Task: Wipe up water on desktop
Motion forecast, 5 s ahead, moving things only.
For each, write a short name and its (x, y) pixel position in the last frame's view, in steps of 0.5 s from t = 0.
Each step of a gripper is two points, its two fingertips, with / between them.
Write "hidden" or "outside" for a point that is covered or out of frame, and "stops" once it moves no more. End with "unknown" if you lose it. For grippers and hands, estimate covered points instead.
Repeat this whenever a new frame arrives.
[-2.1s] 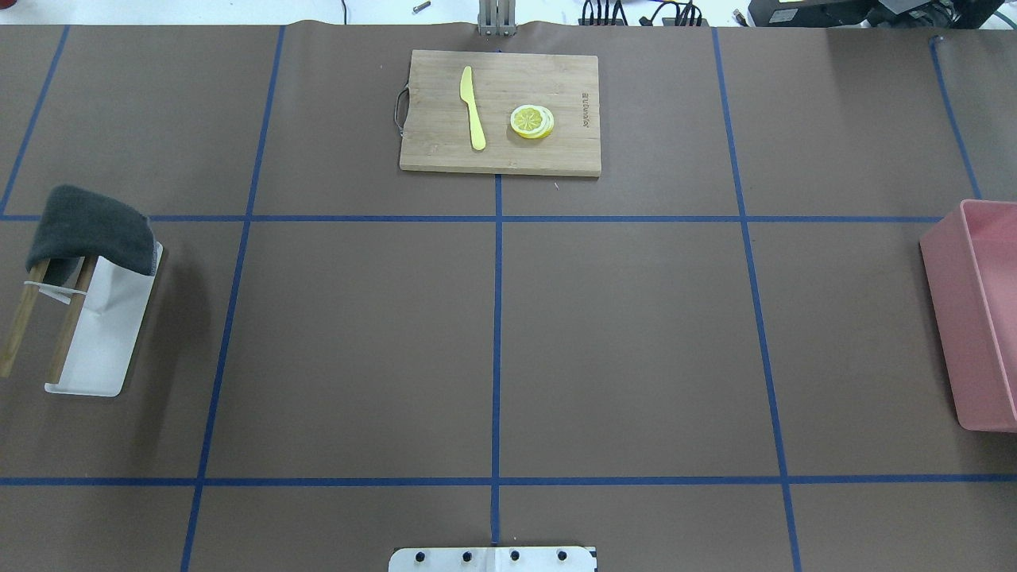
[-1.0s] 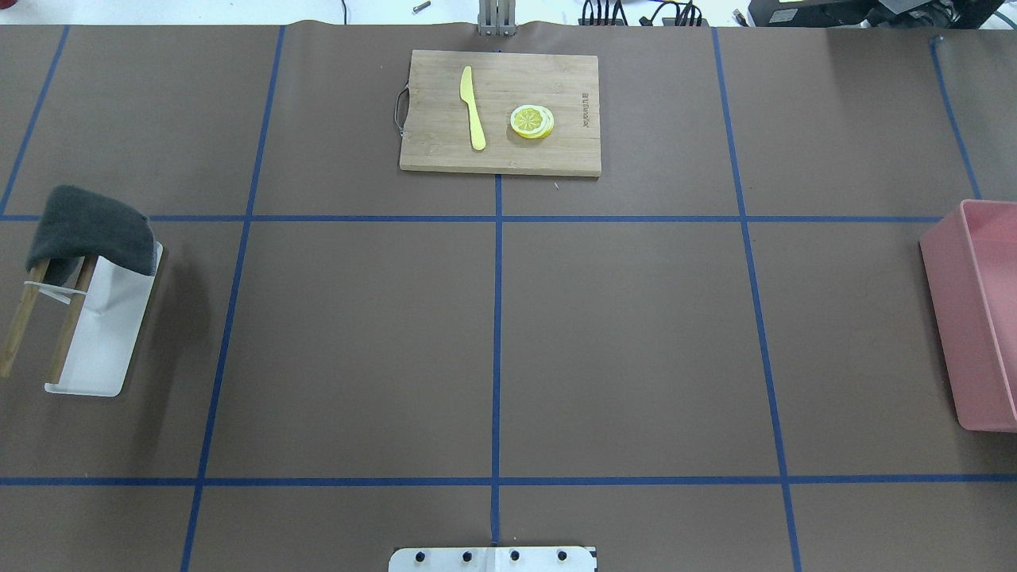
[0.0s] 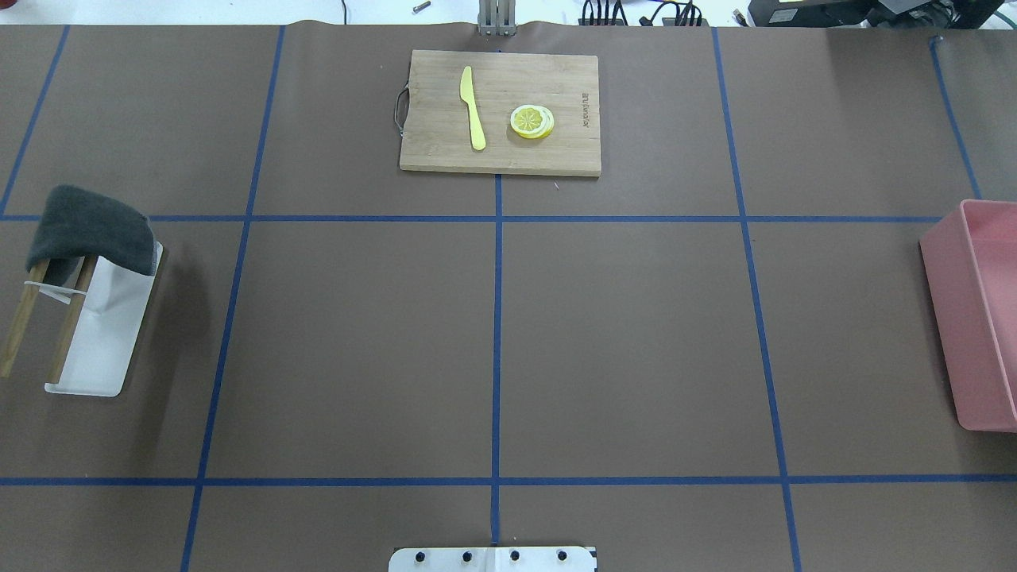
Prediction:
robot's left gripper: outside outside outside outside outside outside outside outside outside/(36, 192) (7, 230)/(60, 219) (25, 238)/(46, 234)

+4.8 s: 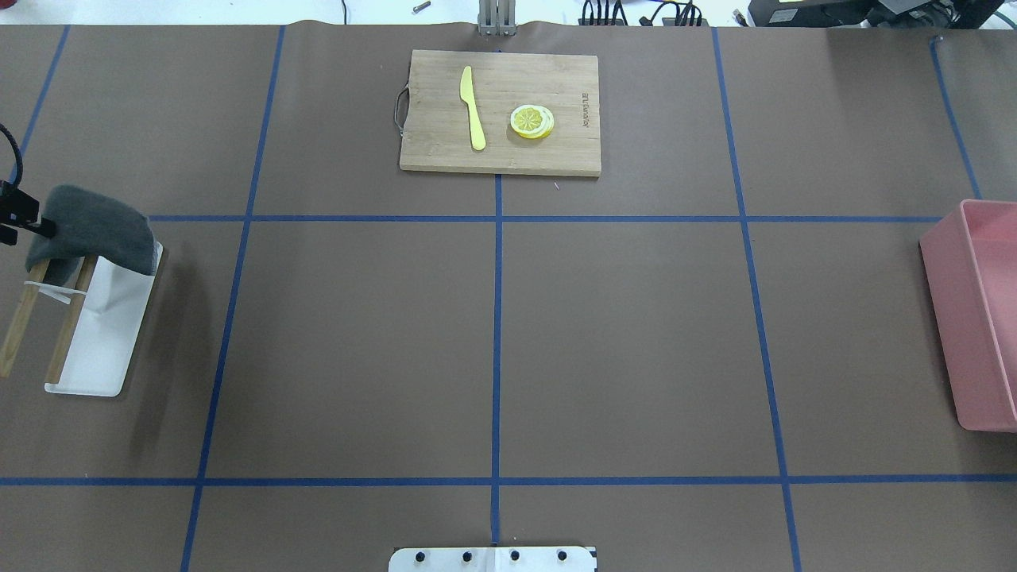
dark grey cloth: (91, 232) (91, 232) (91, 232) (91, 232) (91, 232) (91, 232) (91, 232) (86, 233) (78, 230) (62, 207) (55, 174)
robot's left gripper: (15, 238)/(51, 231) (38, 235)/(38, 235) (34, 235)/(42, 233) (3, 235)/(55, 225) (10, 236)/(58, 227) (23, 244)/(66, 237) (42, 249)/(58, 245) (38, 253)/(49, 250) (37, 249)/(40, 248) (5, 221)/(7, 220) (6, 156)/(9, 155)

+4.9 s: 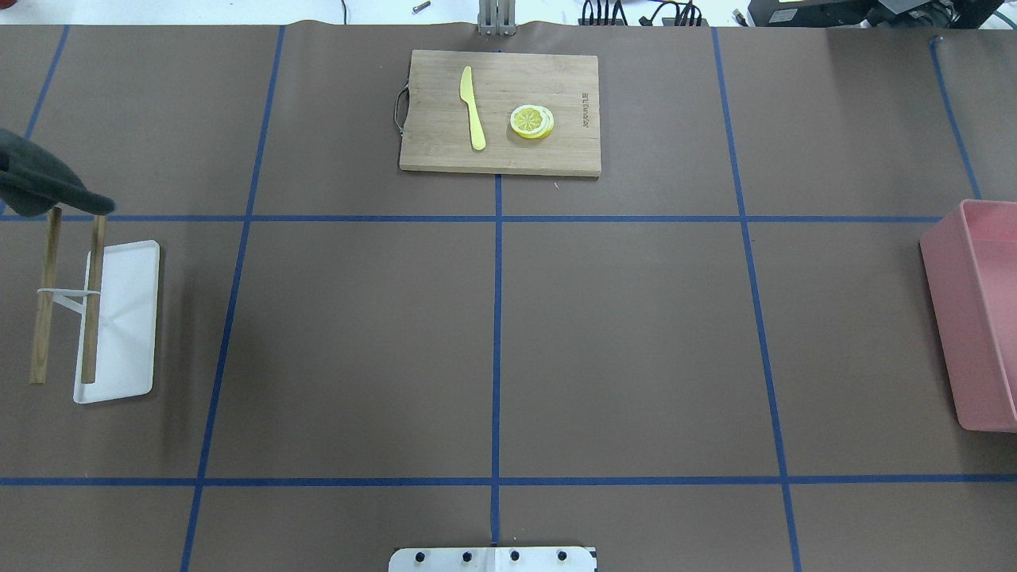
dark grey cloth: (41, 175) (138, 166) (234, 156) (326, 178) (418, 209) (500, 236) (533, 249) (560, 258) stops
robot's left gripper: (1, 168)/(4, 166) (80, 107)/(83, 105) (211, 127)/(214, 125) (319, 160)/(322, 157) (422, 192)/(424, 190) (502, 220)/(505, 218) (552, 240)/(555, 238) (561, 240)/(564, 238) (560, 234)/(563, 232) (562, 238)/(565, 236) (566, 240)/(569, 238)
robot's right gripper: outside outside (937, 155)/(991, 137) (819, 178)/(862, 147) (688, 220)/(726, 176) (601, 264)/(636, 214) (582, 281)/(615, 229) (583, 284)/(616, 231) (587, 287)/(618, 234) (586, 290)/(614, 238) (583, 289)/(605, 248)

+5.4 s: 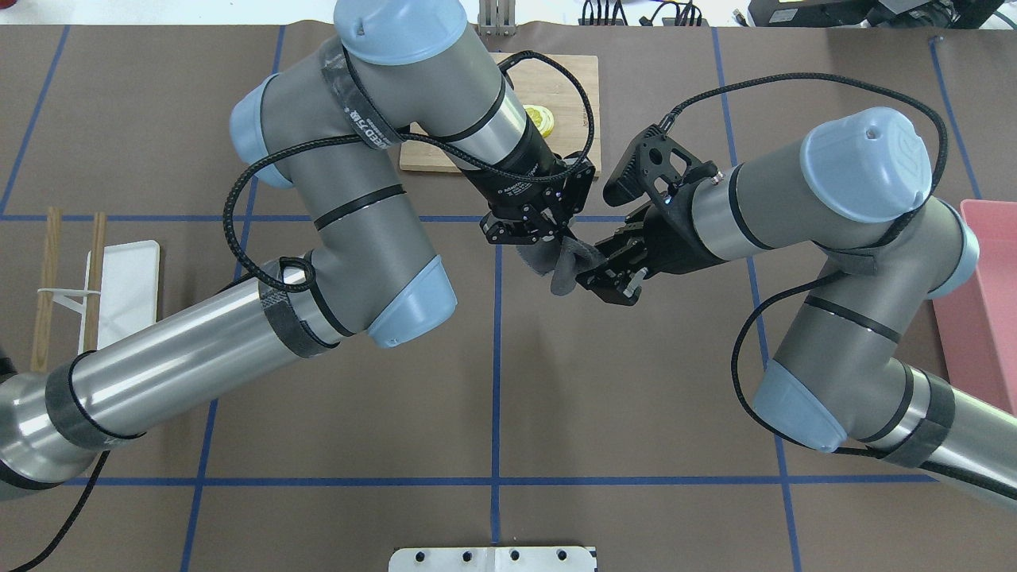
dark grey cloth: (561, 259) (562, 260) (563, 261) (578, 272) (637, 283) (686, 294) (736, 304) (786, 314) (737, 331) (683, 363) (672, 360)
robot's left gripper: (566, 241)/(569, 239) (567, 241)/(570, 239) (568, 241)/(571, 239) (567, 250)/(588, 237) (497, 189)/(558, 141) (378, 136)/(441, 90) (190, 65)/(265, 29) (28, 70)/(110, 47) outside/(59, 70) outside/(1, 66) outside
robot's right gripper: (581, 284)/(598, 253) (581, 280)/(593, 258) (586, 271)/(587, 269) (588, 271)/(589, 270) (662, 272)/(663, 271) (797, 261)/(798, 260) (854, 269)/(855, 269) (798, 306)/(799, 305) (721, 329)/(722, 328) (635, 374)/(637, 374) (640, 350)/(641, 349)

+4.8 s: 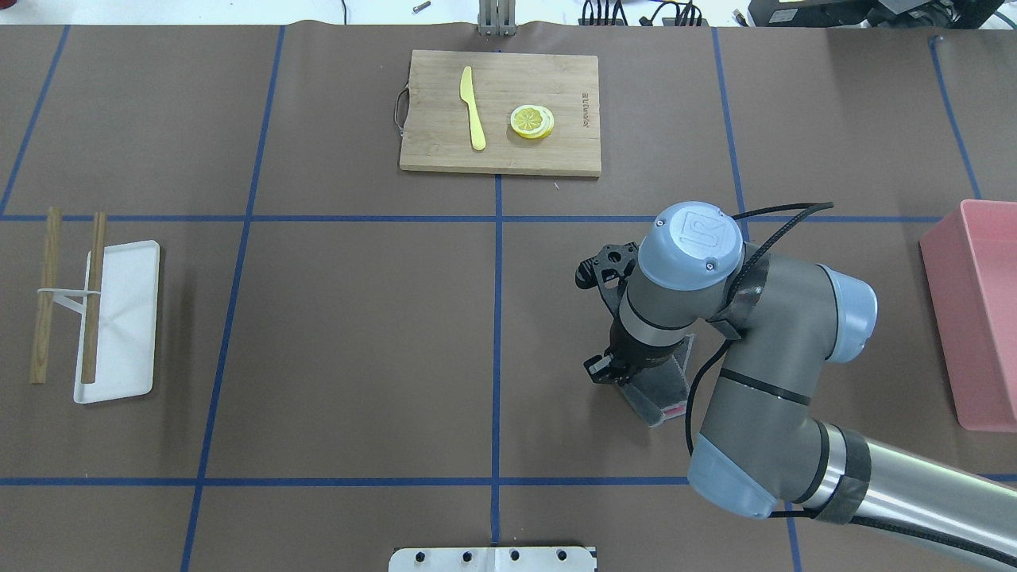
dark grey cloth: (653, 380) (698, 332) (745, 287) (742, 309) (746, 357) (745, 427) (722, 415) (710, 367) (710, 292) (721, 220) (788, 181)
robot's right gripper: (622, 378)/(623, 377) (683, 304)/(684, 303) (741, 252)/(742, 252) (730, 280)/(731, 280) (723, 366)/(725, 365) (725, 451)/(726, 451) (691, 417)/(693, 416) (688, 332)/(689, 331) (698, 257)/(700, 256) (713, 184)/(714, 184) (814, 150)/(816, 150)

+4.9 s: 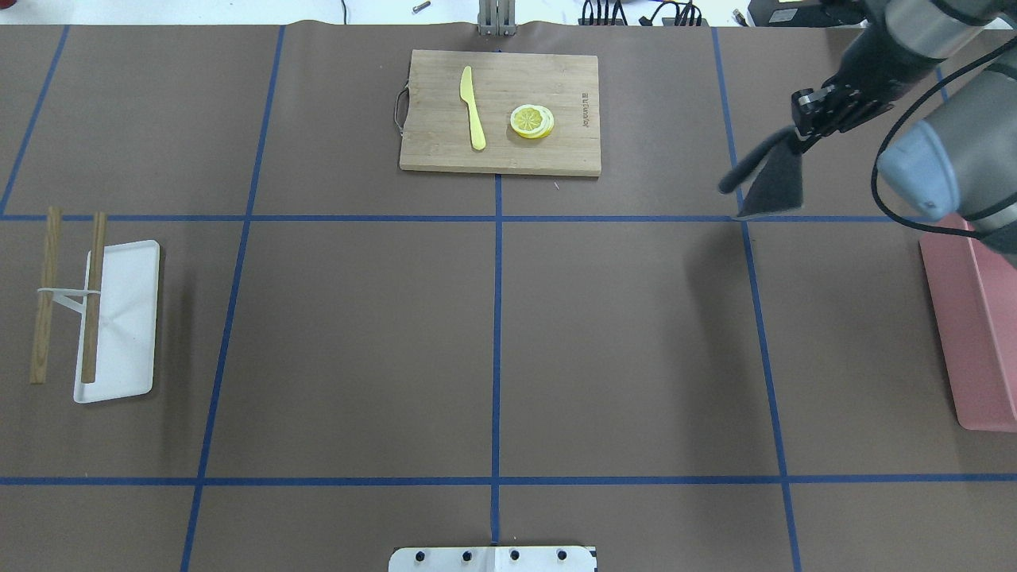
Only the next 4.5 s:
dark grey cloth: (766, 175) (930, 221) hidden hidden hidden (1004, 323) stops
robot's right gripper: (796, 151)/(797, 151) (996, 168)/(998, 168) outside outside outside outside outside outside outside outside

